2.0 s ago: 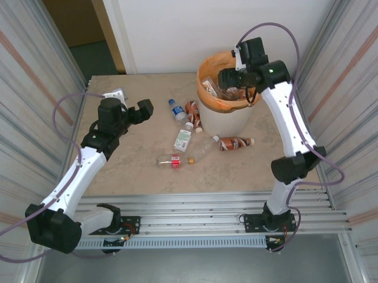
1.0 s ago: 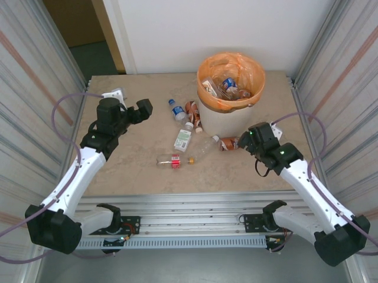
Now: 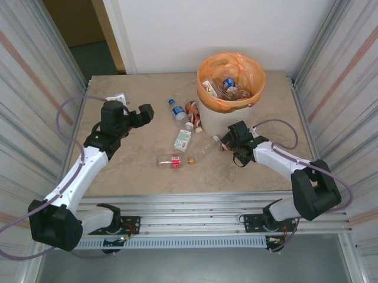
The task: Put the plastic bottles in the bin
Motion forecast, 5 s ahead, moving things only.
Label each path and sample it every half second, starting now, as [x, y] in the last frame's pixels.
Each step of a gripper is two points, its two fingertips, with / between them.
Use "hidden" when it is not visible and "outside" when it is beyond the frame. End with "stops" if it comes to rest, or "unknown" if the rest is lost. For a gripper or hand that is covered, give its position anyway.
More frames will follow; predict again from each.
brown coffee bottle: [236, 143] [236, 142] [240, 141] [245, 141] [258, 140] [267, 113] [269, 70] [247, 63] [243, 71] [245, 86] [245, 90]
robot's right gripper: [227, 140]/[241, 154] [224, 138]/[238, 152] [227, 141]/[240, 153] [234, 145]/[244, 152] [247, 146]/[256, 153] [269, 124]/[280, 131] [259, 84]/[271, 88] [239, 71]/[252, 72] [238, 83]/[250, 82] [238, 80]/[255, 78] [229, 77]/[247, 73]

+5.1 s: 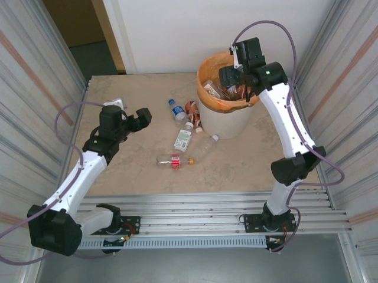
red-label bottle with yellow cap: [175, 161] [175, 161] [175, 161] [174, 161] [173, 162] [172, 162] [171, 162] [168, 163] [167, 159] [167, 126] [189, 98]
robot's left gripper: [128, 119]/[147, 112] [122, 123]/[139, 114] [115, 131]/[131, 120] [111, 134]/[127, 122] stops
robot's right gripper: [226, 75]/[246, 71] [197, 103]/[220, 91] [175, 140]/[193, 124] [168, 164]/[181, 146] [169, 168]/[179, 153] [170, 169]/[178, 156] [167, 171]/[174, 159] [165, 171]/[172, 161] [163, 167]/[170, 157] [158, 132]/[168, 122] [178, 101]/[191, 93]

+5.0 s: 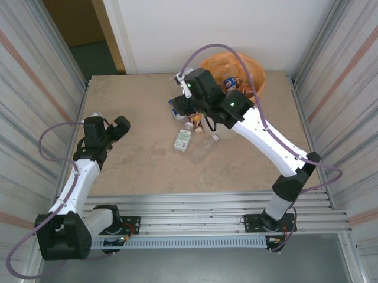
red-label bottle with yellow cap: [189, 98] [215, 79] [231, 75] [228, 84] stops
robot's left gripper: [109, 134]/[124, 121] [110, 135]/[125, 122] [110, 134]/[126, 122] [110, 134]/[126, 122] [111, 134]/[127, 122] [112, 130]/[127, 119] [115, 130]/[130, 119] stops
robot's right gripper: [178, 100]/[192, 93] [208, 78]/[223, 74] [229, 67]/[242, 67] [219, 81]/[236, 82] [218, 69]/[241, 69] [214, 108]/[239, 108] [211, 143]/[233, 150] [198, 148]/[218, 156] [195, 148]/[211, 154] [197, 151]/[209, 155] [198, 153]/[209, 155]

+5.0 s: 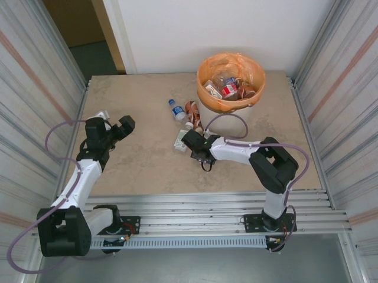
clear unlabelled bottle: [204, 149] hidden hidden [271, 98] [246, 69] [242, 70] [243, 75] [242, 77] [237, 72] hidden hidden
robot's left gripper: [116, 130]/[131, 120] [115, 131]/[130, 121] [115, 131]/[130, 121] [117, 131]/[132, 122] [117, 131]/[132, 121] [117, 131]/[132, 121] [117, 131]/[132, 121] [117, 131]/[132, 122] [117, 131]/[132, 122] [117, 131]/[132, 122] [124, 122]/[140, 115]
robot's right gripper: [198, 152]/[208, 155] [220, 154]/[232, 158] [255, 142]/[267, 148] [261, 102]/[275, 107] [237, 67]/[249, 67] [232, 77]/[244, 75] [231, 75]/[248, 71] [232, 71]/[245, 68] [215, 67]/[227, 64] [213, 69]/[223, 67] [209, 66]/[225, 63]

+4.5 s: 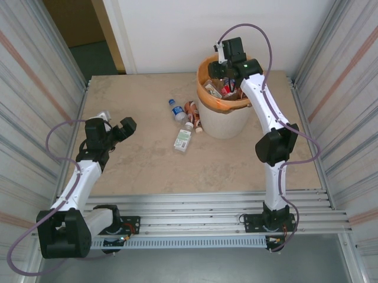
square bottle with white-green label: [184, 137] [184, 137] [184, 137] [184, 137] [184, 137] [185, 136] [180, 133] [176, 121] [179, 112] [184, 107] [190, 102]
robot's left gripper: [117, 131]/[132, 122] [124, 122]/[140, 115] [156, 126]/[175, 127] [169, 135]/[188, 139] [174, 139]/[190, 144] [176, 143]/[188, 148] [170, 144]/[182, 148] [169, 129]/[181, 134] [174, 120]/[186, 127] [177, 119]/[188, 126] [168, 113]/[186, 127]
robot's right gripper: [213, 69]/[223, 67] [209, 65]/[225, 62] [229, 85]/[254, 84] [246, 102]/[272, 106] [252, 106]/[278, 111] [252, 107]/[278, 111] [247, 106]/[272, 110] [209, 110]/[231, 110] [180, 115]/[196, 113] [176, 112]/[183, 111] [187, 100]/[194, 98]

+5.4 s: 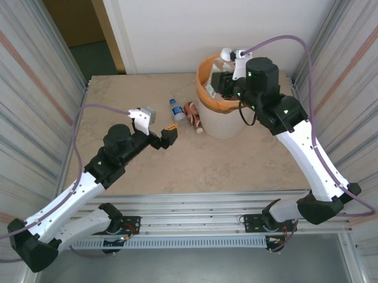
square bottle with white-green label: [219, 75] [235, 64] hidden hidden [224, 69] [221, 78] [224, 84] stops
robot's left gripper: [156, 114]/[176, 125] [143, 115]/[165, 121] [138, 117]/[161, 120] [139, 118]/[161, 121] [139, 119]/[161, 121] [138, 119]/[161, 120] [141, 120]/[163, 122] [150, 118]/[171, 119] [154, 115]/[173, 111] [164, 108]/[180, 105] [167, 116]/[182, 113]
robot's right gripper: [216, 74]/[225, 73] [233, 61]/[242, 60] [234, 70]/[243, 67] [233, 75]/[247, 71] [225, 79]/[239, 74] [223, 85]/[236, 82] [232, 87]/[246, 85] [233, 87]/[255, 86] [241, 90]/[267, 90] [245, 93]/[270, 95] [245, 93]/[271, 96]

